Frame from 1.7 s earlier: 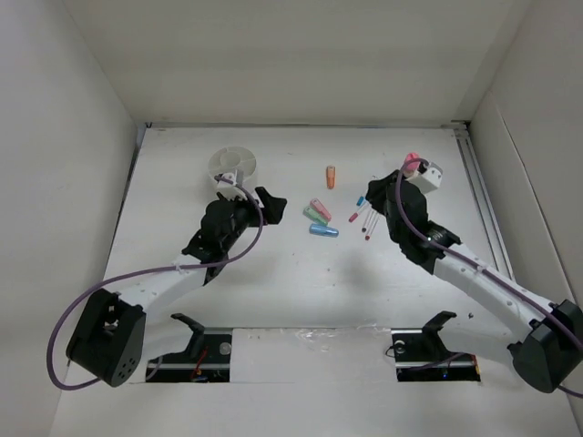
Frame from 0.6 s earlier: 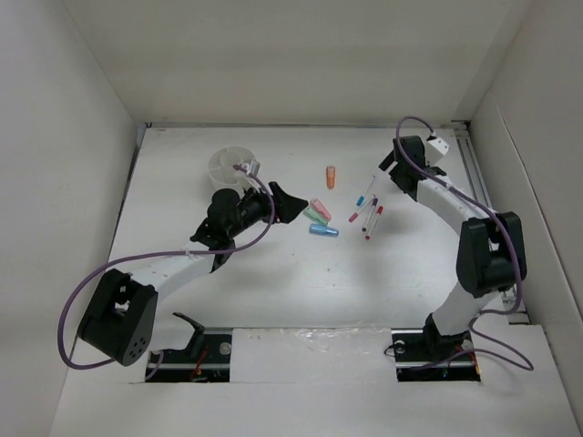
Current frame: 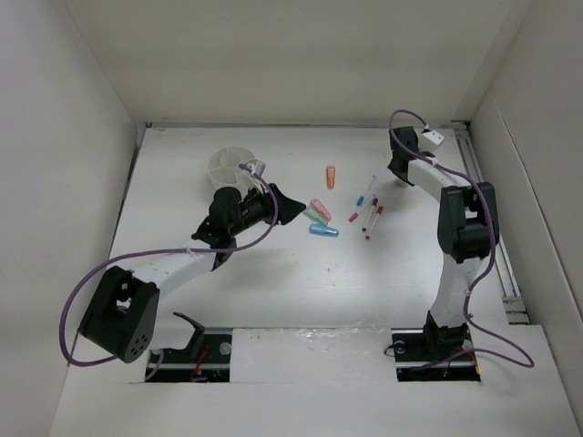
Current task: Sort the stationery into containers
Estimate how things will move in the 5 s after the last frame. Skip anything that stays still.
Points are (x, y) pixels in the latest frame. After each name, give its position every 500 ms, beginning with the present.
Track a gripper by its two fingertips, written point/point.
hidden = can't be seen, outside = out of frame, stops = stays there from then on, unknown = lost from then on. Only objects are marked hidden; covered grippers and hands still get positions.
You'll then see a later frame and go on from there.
clear tube with pink cap: (402, 176) (385, 197) (381, 213) (383, 227) (373, 233) (362, 239) (351, 246) (340, 252) (333, 255) stops
red-capped white marker: (373, 223) (371, 229) (372, 257) (374, 296) (374, 301) (373, 306) (373, 310) (372, 314) stops
purple-capped white marker: (370, 215) (368, 216) (365, 214) (362, 212) (360, 212) (358, 212) (356, 212) (354, 211) (353, 211) hidden hidden
left gripper: (272, 184)/(306, 207) (274, 185)/(309, 208) (306, 196)/(332, 220) (352, 212)/(366, 237) (339, 214)/(356, 236) (325, 215)/(345, 235) (311, 217)/(334, 234) (297, 219)/(324, 234) (288, 223)/(316, 237) (286, 231)/(313, 246) (287, 236)/(314, 253)
right gripper: (390, 168)/(409, 183) (372, 187)/(393, 197) (373, 197)/(393, 210) (384, 202)/(402, 221) (375, 213)/(391, 230) (365, 224)/(381, 239) (355, 235)/(371, 248) (345, 246)/(360, 257) (336, 251)/(353, 259) (330, 247)/(349, 252) (323, 244)/(345, 248)

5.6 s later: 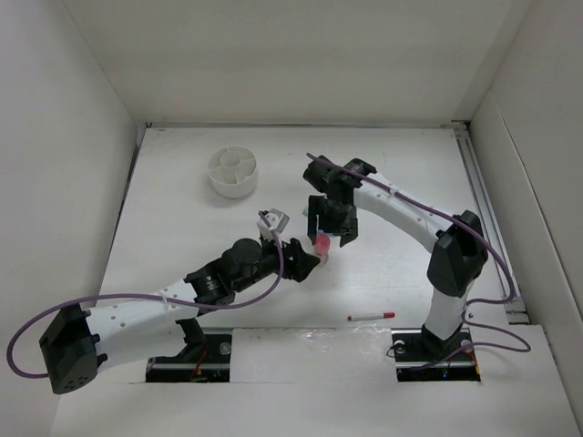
clear tube with pink cap: (322, 249) (322, 249) hidden hidden (269, 168) hidden hidden hidden hidden hidden (229, 160)
left gripper: (295, 239)/(320, 260) (311, 231)/(324, 256) (313, 235)/(327, 249) (307, 236)/(324, 243) (274, 187)/(290, 193) (242, 153)/(258, 155) (227, 148)/(243, 150) (223, 150)/(241, 152) (220, 153)/(248, 155) (281, 167)/(304, 168) (317, 178)/(337, 177)
right gripper: (312, 240)/(342, 246) (337, 212)/(356, 223) (345, 203)/(367, 219) (355, 199)/(379, 219) (352, 194)/(374, 215) (343, 197)/(367, 217) (340, 200)/(365, 220) (340, 200)/(364, 220) (345, 200)/(360, 215) (357, 196)/(367, 211) (362, 194)/(371, 209)

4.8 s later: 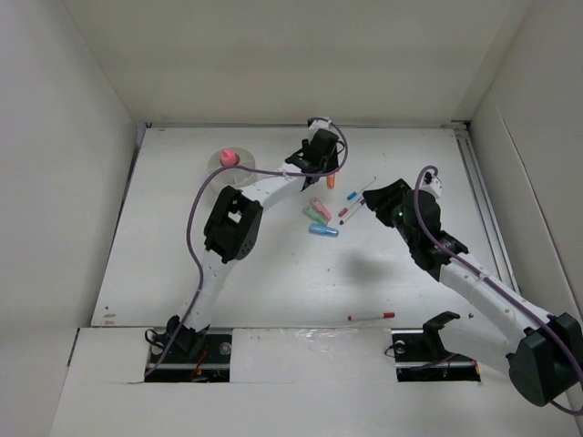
orange highlighter: (331, 177) (331, 177) (329, 178) (305, 162) (281, 143) hidden hidden hidden hidden hidden hidden
left gripper: (317, 176)/(336, 175) (317, 181)/(338, 179) (316, 184)/(334, 181) (298, 164)/(310, 163) (271, 146)/(282, 145) (251, 161)/(261, 163) (245, 169)/(255, 170) (243, 169)/(256, 172) (241, 169)/(259, 173) (248, 171)/(266, 176) (256, 174)/(273, 179)

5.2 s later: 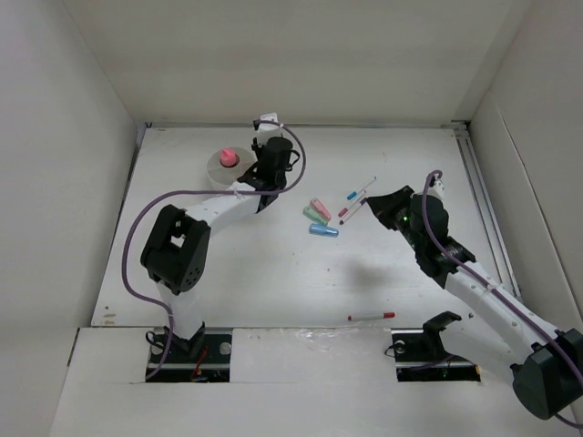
blue highlighter: (323, 230) hidden hidden hidden hidden hidden hidden (315, 240) (315, 240) (314, 240) (309, 240)
left gripper: (258, 175)/(275, 179) (297, 210)/(313, 218) (321, 231)/(336, 242) (322, 230)/(337, 241) (321, 230)/(336, 238) (321, 229)/(335, 235) (315, 230)/(330, 234) (308, 231)/(325, 233) (306, 233)/(322, 234) (307, 235)/(320, 235) (303, 236)/(314, 236)

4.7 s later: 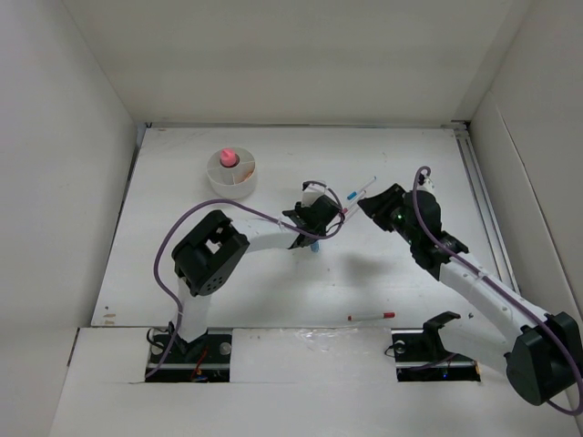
blue highlighter: (313, 239) (305, 241) hidden hidden hidden hidden hidden hidden (249, 170) stops
left gripper: (308, 236)/(319, 236) (300, 237)/(311, 237) (255, 185)/(266, 186) (249, 172)/(260, 174) (246, 164)/(257, 167) (243, 166)/(255, 171) (239, 162)/(256, 172) (258, 157)/(274, 164) (296, 185)/(314, 190) (303, 216)/(319, 219) (302, 218)/(319, 220)

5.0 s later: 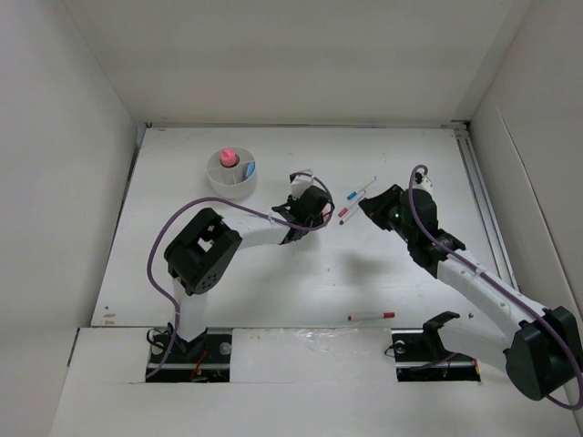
left gripper: (302, 218)/(319, 220) (308, 216)/(323, 219) (307, 216)/(321, 219) (305, 215)/(319, 218) (305, 213)/(316, 215) (305, 212)/(316, 214) (298, 198)/(309, 200) (227, 150)/(238, 150) (180, 142)/(191, 141) (194, 145)/(205, 144) (201, 152)/(212, 151)

